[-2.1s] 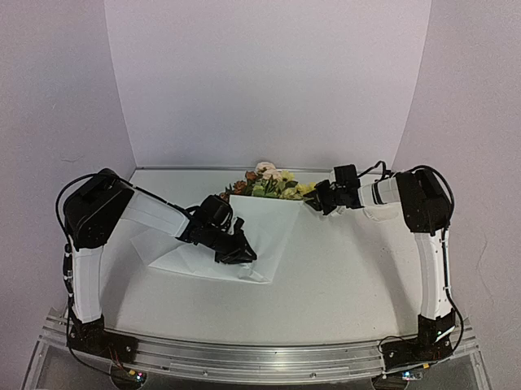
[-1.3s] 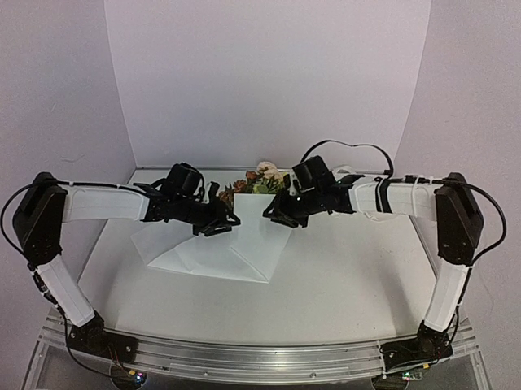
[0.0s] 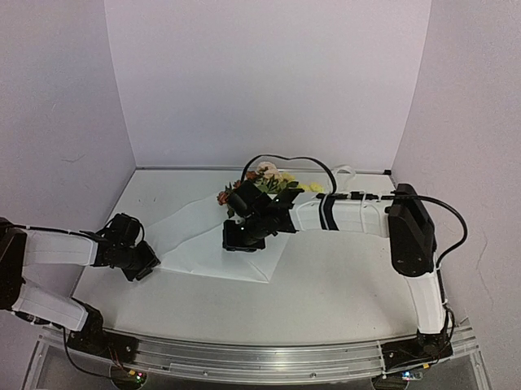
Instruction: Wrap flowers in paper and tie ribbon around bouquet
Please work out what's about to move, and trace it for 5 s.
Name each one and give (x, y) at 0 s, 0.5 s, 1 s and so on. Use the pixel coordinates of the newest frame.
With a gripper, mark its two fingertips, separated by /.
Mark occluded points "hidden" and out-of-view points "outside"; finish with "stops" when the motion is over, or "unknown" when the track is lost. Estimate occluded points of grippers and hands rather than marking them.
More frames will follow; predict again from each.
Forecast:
white wrapping paper: (226, 239) (226, 237) (226, 236) (227, 234) (229, 232) (232, 232) (235, 234) (240, 234) (246, 233) (251, 234) (255, 235)
left gripper: (160, 262)/(152, 271) (159, 258)/(154, 264) (158, 255)/(156, 258) (164, 250)/(163, 252) (171, 244)/(170, 247) (176, 241)/(175, 243) (180, 239)/(179, 241) (194, 236)/(193, 239) (216, 238)/(215, 241) (242, 248)/(241, 250) (261, 256)/(260, 259)
right gripper: (224, 247)/(228, 250) (214, 253)/(217, 256) (203, 260)/(206, 263) (199, 263)/(202, 267) (195, 267)/(198, 270) (193, 268)/(197, 271) (208, 261)/(212, 264) (253, 253)/(257, 256) (272, 266)/(276, 269) stops

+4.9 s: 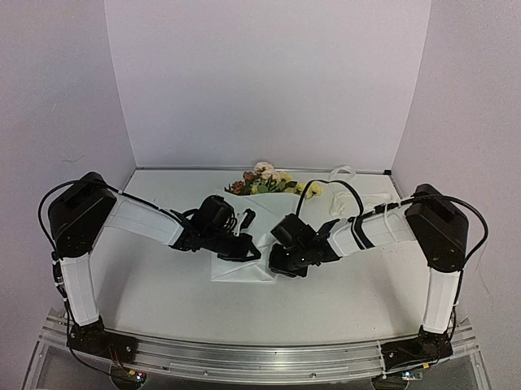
left gripper: (260, 255)/(260, 258) (261, 259)/(260, 262) (260, 260)/(260, 263) (258, 263)/(257, 266) (262, 260)/(260, 263) (263, 245)/(261, 249) (246, 245)/(244, 248) (230, 244)/(227, 247) (217, 242)/(213, 246) (226, 239)/(223, 243) (230, 241)/(227, 245)
right gripper: (269, 267)/(273, 271) (276, 259)/(282, 265) (270, 241)/(282, 256) (267, 246)/(274, 256) (268, 246)/(274, 255) (268, 247)/(274, 256) (268, 246)/(276, 256) (268, 245)/(278, 256) (270, 245)/(281, 257) (286, 253)/(290, 257) (286, 258)/(288, 262)

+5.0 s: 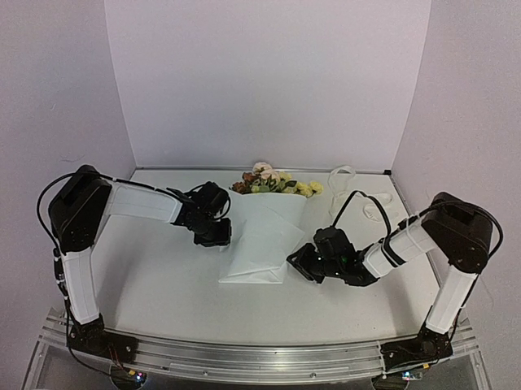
left gripper: (230, 241)/(227, 245) (232, 241)/(228, 245) (233, 242)/(230, 245) (235, 243)/(234, 247) (237, 264)/(235, 269) (239, 268)/(236, 272) (238, 269)/(235, 273) (237, 270)/(234, 274) (235, 272)/(232, 276) (230, 278)/(225, 282) (229, 273)/(224, 278)
right gripper: (287, 258)/(289, 262) (273, 257)/(276, 260) (263, 257)/(266, 260) (264, 263)/(267, 266) (265, 265)/(268, 268) (249, 271)/(253, 275) (242, 278)/(246, 281) stops

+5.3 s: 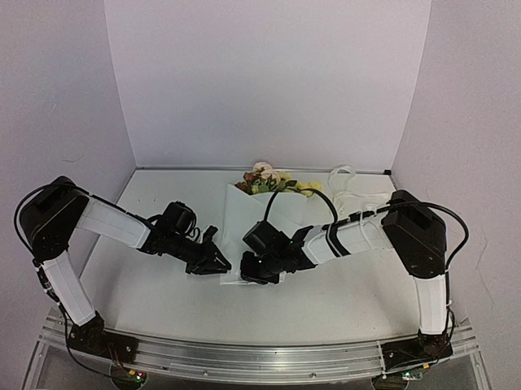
left gripper: (231, 266)/(226, 272) (230, 273)/(225, 279) (233, 259)/(228, 266) (234, 243)/(230, 249) (236, 227)/(232, 234) (233, 213)/(229, 219) (235, 201)/(232, 207) (226, 195)/(223, 202) (225, 200)/(221, 206) (233, 217)/(229, 224) (243, 221)/(237, 228)
right gripper: (241, 276)/(245, 280) (241, 276)/(245, 280) (242, 276)/(246, 280) (242, 276)/(246, 280) (242, 276)/(246, 280) (242, 276)/(246, 280) (242, 275)/(247, 279) (244, 275)/(248, 279) (257, 267)/(261, 270) (279, 262)/(283, 265) (282, 266)/(286, 269)

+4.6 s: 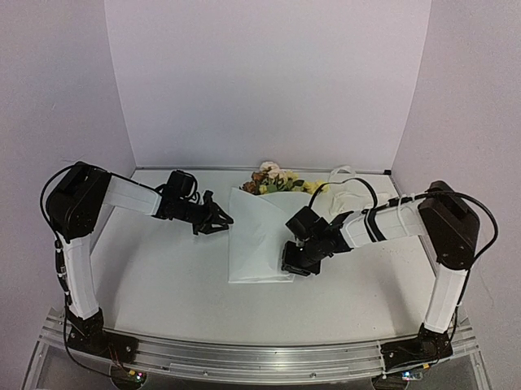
white wrapping paper: (268, 233) (268, 233) (268, 235) (266, 234) (262, 229) (260, 225) stops
cream printed ribbon: (358, 197) (358, 197) (358, 197) (358, 197) (358, 197) (358, 197) (358, 198) (358, 199) (361, 202) (360, 209) (356, 219)
left gripper: (234, 222)/(229, 228) (246, 221)/(240, 228) (278, 243)/(274, 249) (277, 242)/(272, 248) (272, 234)/(267, 241) (275, 227)/(269, 234) (277, 222)/(271, 228) (277, 215)/(270, 222) (269, 213)/(263, 220) (282, 217)/(276, 224) (309, 226)/(306, 231)
right gripper: (282, 268)/(286, 271) (282, 266)/(286, 268) (283, 262)/(290, 266) (283, 266)/(289, 269) (309, 237)/(315, 240) (327, 208)/(338, 214) (328, 206)/(339, 211) (327, 208)/(335, 212) (342, 203)/(346, 206) (352, 193)/(354, 196) (354, 183)/(355, 186)

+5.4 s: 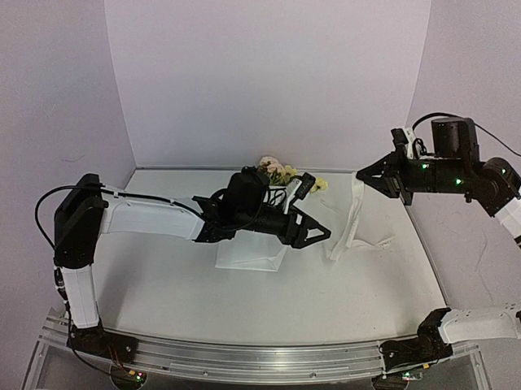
cream printed ribbon: (353, 226) (356, 222) (361, 222) (335, 203) (288, 249) (273, 279) (271, 283) stops
left gripper: (331, 232)/(329, 236) (342, 243)/(341, 246) (334, 246)/(334, 250) (275, 173)/(274, 176) (233, 226)/(231, 230) (220, 255)/(210, 264) (224, 258)/(207, 271) (232, 261)/(208, 277) (231, 263)/(206, 280) (228, 265)/(203, 280) (219, 269)/(197, 282)
right gripper: (357, 174)/(357, 177) (361, 161)/(361, 164) (376, 162)/(376, 165) (389, 181)/(389, 184) (345, 240)/(348, 242) (338, 257)/(355, 261) (348, 258)/(367, 263) (357, 259)/(373, 265) (354, 260)/(370, 265) (350, 262)/(365, 268) (345, 270)/(359, 274)

